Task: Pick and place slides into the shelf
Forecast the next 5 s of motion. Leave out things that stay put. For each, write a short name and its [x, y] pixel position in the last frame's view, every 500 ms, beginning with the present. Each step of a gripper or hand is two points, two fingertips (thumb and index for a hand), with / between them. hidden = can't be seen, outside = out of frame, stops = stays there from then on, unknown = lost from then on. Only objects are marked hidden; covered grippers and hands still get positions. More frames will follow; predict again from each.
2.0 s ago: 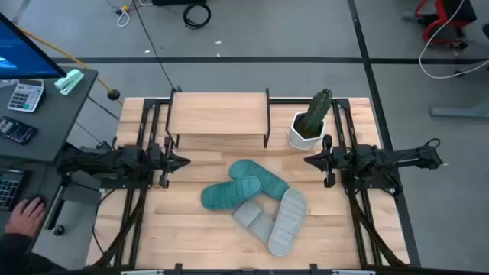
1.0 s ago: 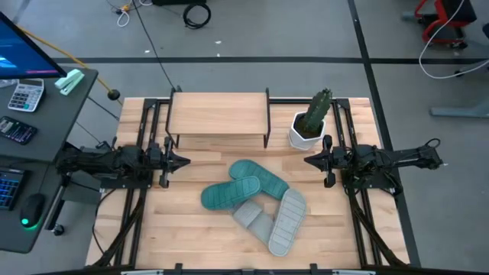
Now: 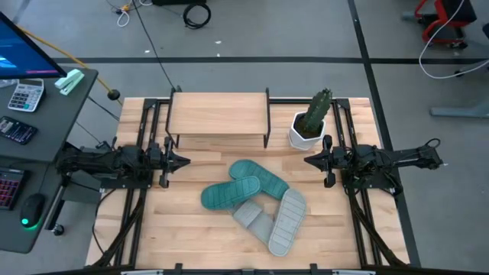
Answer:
robot's left gripper: [190, 161]/[190, 162] [190, 161]/[190, 162] [190, 161]/[190, 162] [190, 161]/[190, 163] [191, 161]/[190, 163] [191, 162]/[191, 163] [191, 161]/[191, 162] [191, 161]/[191, 162] [190, 158]/[190, 158] [190, 152]/[190, 152] [190, 152]/[190, 152]

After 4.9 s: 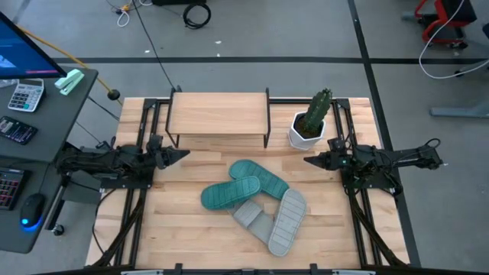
robot's left gripper: [190, 152]/[190, 152] [190, 152]/[190, 152] [185, 146]/[184, 147] [186, 140]/[186, 141] [200, 137]/[200, 139] [208, 132]/[209, 137] [210, 152]/[212, 159] [213, 191]/[214, 196] [193, 213]/[192, 218] stops
robot's right gripper: [304, 159]/[304, 159] [304, 161]/[303, 161] [305, 158]/[305, 158] [305, 150]/[304, 150] [294, 151]/[294, 150] [302, 181]/[301, 180] [314, 196]/[313, 196] [306, 212]/[306, 210] [276, 216]/[271, 209] [263, 202]/[253, 190] [260, 197]/[250, 186]

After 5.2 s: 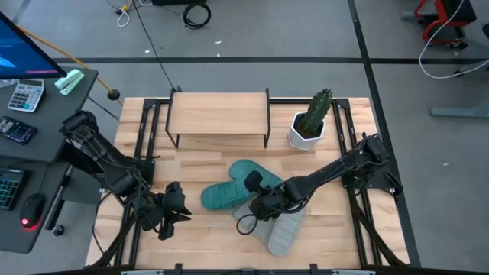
teal slide sandal: [231, 192] [230, 193] [227, 191] [225, 182] [237, 157] [219, 124] [212, 109] [252, 99] [260, 111] [253, 115] [246, 115]
robot's left gripper: [191, 215]/[190, 220] [191, 215]/[190, 220] [191, 215]/[190, 219] [190, 216]/[190, 219] [196, 206]/[196, 209] [204, 174]/[204, 174] [209, 150]/[209, 150] [209, 137]/[210, 137] [209, 113]/[206, 122] [208, 106]/[200, 119] [212, 108]/[201, 120]
robot's right gripper: [256, 199]/[246, 187] [250, 193]/[242, 181] [247, 190]/[245, 187] [250, 171]/[249, 168] [261, 156]/[262, 152] [241, 126]/[244, 122] [234, 128]/[237, 124] [272, 124]/[275, 120] [281, 143]/[283, 138] [279, 136]/[281, 132] [262, 135]/[264, 130]

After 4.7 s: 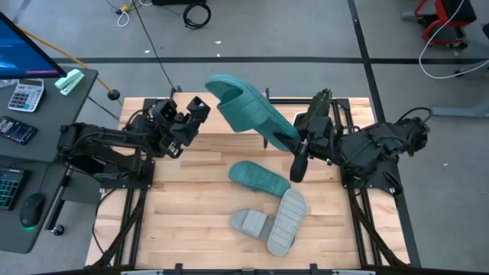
teal slide sandal: [251, 112] [243, 117] [236, 122] [236, 127] [234, 127] [235, 127] [239, 121] [234, 77] [245, 79] [256, 80] [254, 82]
robot's left gripper: [209, 107]/[199, 119] [213, 107]/[202, 122] [209, 104]/[199, 121] [207, 99]/[199, 115] [206, 99]/[201, 111] [204, 103]/[203, 106] [216, 84]/[216, 87] [214, 52]/[214, 55] [240, 57]/[240, 59] [252, 51]/[252, 52] [250, 53]/[250, 54]
robot's right gripper: [273, 133]/[276, 129] [260, 136]/[262, 132] [262, 143]/[264, 138] [263, 145]/[265, 141] [261, 146]/[263, 142] [259, 153]/[262, 144] [263, 174]/[265, 158] [278, 193]/[277, 176] [288, 195]/[290, 179] [297, 185]/[299, 168] [296, 167]/[301, 152]

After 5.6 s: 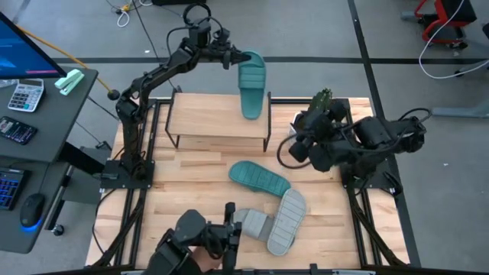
teal slide sandal: [251, 84] [248, 80] [254, 88] [258, 93] [257, 91] [256, 89] [256, 91] [257, 95] [258, 98] [258, 102] [258, 106]
human hand: [208, 244]/[222, 260] [200, 241]/[215, 258] [211, 250]/[226, 266] [218, 248]/[233, 265] [217, 238]/[232, 255] [215, 235]/[230, 251] [217, 237]/[232, 254] [220, 241]/[234, 259] [223, 243]/[237, 260] [225, 244]/[240, 261] [225, 246]/[241, 263]
robot's left gripper: [251, 57]/[251, 57] [247, 52]/[247, 52] [254, 61]/[254, 62] [258, 66]/[259, 67] [256, 66]/[256, 66] [253, 66]/[253, 66] [252, 64]/[253, 63] [255, 71]/[256, 70] [256, 73]/[256, 72] [257, 80]/[258, 79] [258, 82]/[259, 82]

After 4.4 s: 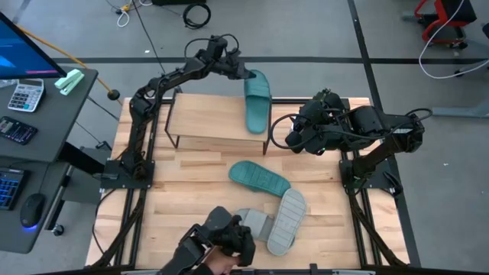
teal slide sandal: [258, 101] [258, 105] [259, 109] [259, 113] stops
human hand: [225, 244]/[240, 260] [225, 246]/[241, 263] [225, 248]/[242, 265] [225, 250]/[243, 267] [216, 236]/[236, 252] [203, 242]/[219, 254] outside outside outside outside outside
robot's left gripper: [256, 77]/[257, 77] [258, 82]/[259, 81] [256, 87]/[259, 88] [256, 86]/[260, 87] [248, 77]/[253, 78] [237, 50]/[242, 54] [236, 71]/[239, 78] [231, 118]/[234, 123] [225, 162]/[225, 165] [224, 176]/[224, 181] [227, 173]/[227, 183]
robot's right gripper: [291, 118]/[300, 108] [291, 118]/[300, 108] [291, 116]/[301, 106] [291, 117]/[300, 108] [291, 117]/[300, 108] [293, 117]/[303, 108] [300, 126]/[309, 117] [302, 144]/[310, 136] [296, 152]/[303, 143] [290, 153]/[297, 147] [281, 170]/[288, 165]

